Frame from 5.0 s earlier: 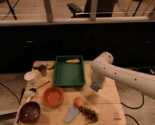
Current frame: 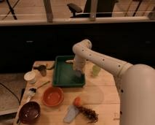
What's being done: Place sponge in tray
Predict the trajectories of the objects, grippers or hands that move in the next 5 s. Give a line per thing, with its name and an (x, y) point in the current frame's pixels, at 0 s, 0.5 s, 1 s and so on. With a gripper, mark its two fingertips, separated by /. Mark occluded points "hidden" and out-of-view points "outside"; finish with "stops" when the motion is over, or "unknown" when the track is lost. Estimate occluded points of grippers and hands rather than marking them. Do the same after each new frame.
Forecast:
blue-gray sponge: (78, 73) (77, 73) (77, 73) (77, 73) (76, 72) (76, 72) (75, 72) (75, 72) (74, 72) stops
robot's right gripper: (77, 72)/(76, 72) (77, 72)/(76, 72) (76, 72)/(75, 72) (75, 72)/(75, 72) (75, 73)/(74, 72) (75, 73)/(74, 72) (74, 73)/(73, 72) (74, 72)/(73, 72) (73, 72)/(72, 71) stops

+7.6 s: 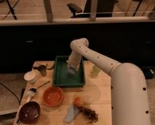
blue-gray sponge: (72, 70) (72, 69) (72, 69) (71, 69) (71, 72) (75, 76) stops
robot's right gripper: (72, 70)/(70, 69) (73, 70)/(69, 69) (74, 71)/(68, 68) (77, 72)/(65, 67) (77, 72)/(64, 67) stops

